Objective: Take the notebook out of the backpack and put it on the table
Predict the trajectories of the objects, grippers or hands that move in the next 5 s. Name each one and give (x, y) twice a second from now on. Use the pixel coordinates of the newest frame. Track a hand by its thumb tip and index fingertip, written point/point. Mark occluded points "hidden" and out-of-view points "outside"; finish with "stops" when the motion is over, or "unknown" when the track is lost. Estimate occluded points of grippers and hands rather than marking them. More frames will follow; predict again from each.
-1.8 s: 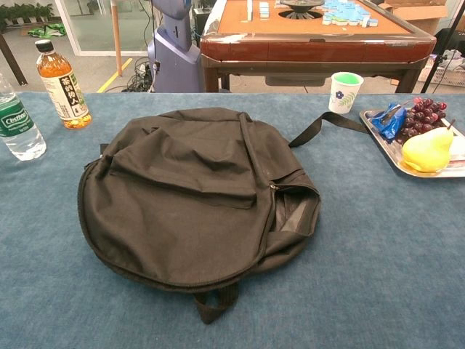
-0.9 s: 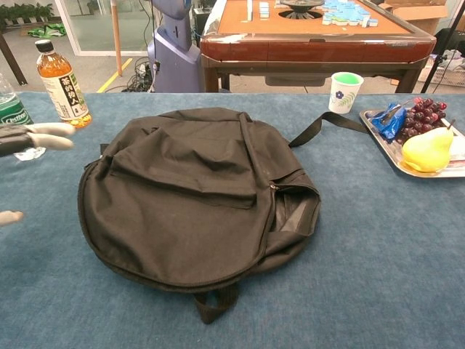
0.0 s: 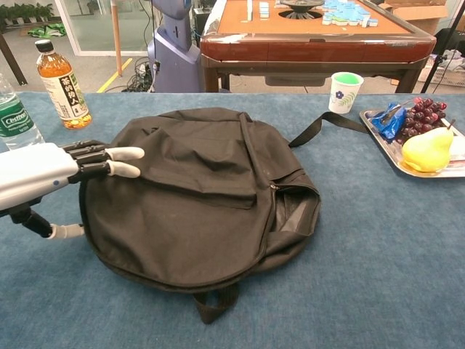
black backpack: (199, 198) (203, 197) (205, 194) (204, 195) (203, 192) (203, 180) (199, 175) (196, 174) (192, 173) (189, 173) (188, 172)
left robot hand: (86, 229)/(139, 174) (116, 221)/(152, 192) (129, 202)/(143, 199) (135, 161)/(148, 153) (153, 128)/(159, 111) (158, 103)/(161, 87) (146, 97)/(149, 82) (140, 96)/(142, 80) (136, 96)/(137, 80) (132, 96)/(133, 81) (130, 95)/(131, 81)
right robot hand: outside outside outside outside outside outside (381, 222)/(309, 149) (340, 227)/(276, 167) (290, 225)/(240, 179) (261, 224)/(217, 183) (238, 228)/(197, 188)

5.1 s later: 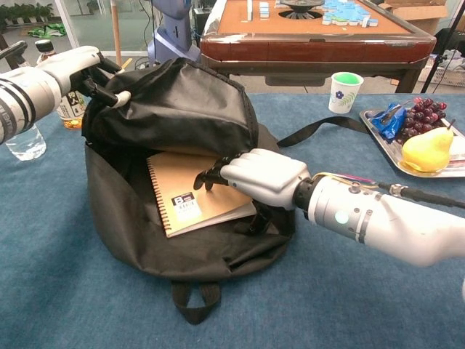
black backpack: (188, 172) (180, 168) (179, 169) (177, 167) (175, 167) (173, 167) (171, 169) (170, 171) (169, 172) (167, 173) (166, 176)
tan spiral notebook: (197, 189) (191, 188) (190, 187) (187, 184) (187, 178) (196, 164) (200, 144) (258, 71) (344, 71) (309, 122) (305, 137)
left robot hand: (129, 95)/(131, 81) (121, 92)/(121, 79) (118, 95)/(119, 81) (116, 94)/(117, 80) (114, 93)/(114, 80) (111, 94)/(112, 81) (109, 98)/(110, 84) (110, 100)/(110, 87) (110, 104)/(111, 89) (104, 105)/(106, 91) (82, 119)/(100, 83)
right robot hand: (235, 228)/(195, 188) (225, 225)/(187, 185) (218, 222)/(194, 196) (211, 209)/(195, 193) (206, 197)/(197, 187) (206, 175)/(198, 168) (212, 132)/(204, 122) (290, 18)/(287, 6) (368, 27)/(363, 17) (318, 100)/(310, 89) (341, 107)/(309, 51)

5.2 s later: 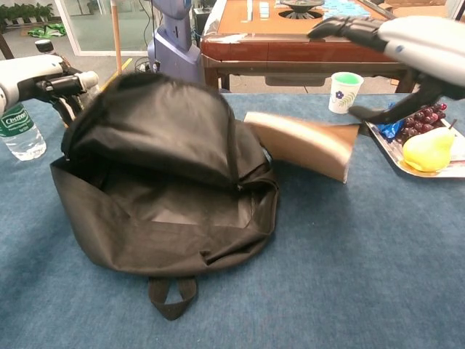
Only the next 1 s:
black backpack: (165, 177) (160, 187) (160, 189)
tan spiral notebook: (304, 142) (290, 205) (291, 206)
left robot hand: (73, 124)/(97, 80) (33, 105)/(58, 64) outside
right robot hand: (349, 110)/(308, 36) (407, 62)/(393, 9) outside

